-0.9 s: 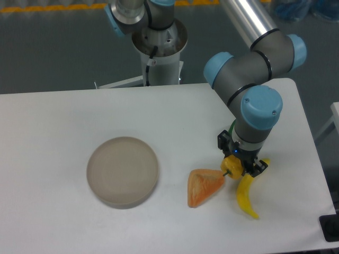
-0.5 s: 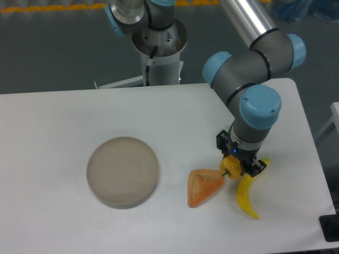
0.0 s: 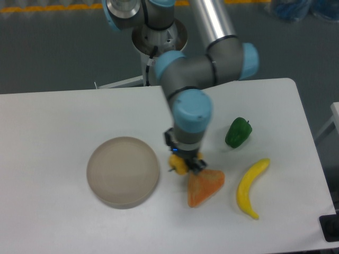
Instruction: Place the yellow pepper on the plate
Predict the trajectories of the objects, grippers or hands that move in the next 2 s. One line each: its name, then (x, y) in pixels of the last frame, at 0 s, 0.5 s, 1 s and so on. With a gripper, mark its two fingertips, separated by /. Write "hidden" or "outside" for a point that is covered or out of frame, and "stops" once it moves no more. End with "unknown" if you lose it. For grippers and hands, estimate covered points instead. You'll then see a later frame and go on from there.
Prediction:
yellow bell pepper: (184, 161) (140, 164) (119, 168) stops
gripper: (182, 162)/(181, 161) (127, 163)/(124, 160) (121, 176)/(112, 165) (127, 180)/(109, 159) (201, 182)/(178, 162)

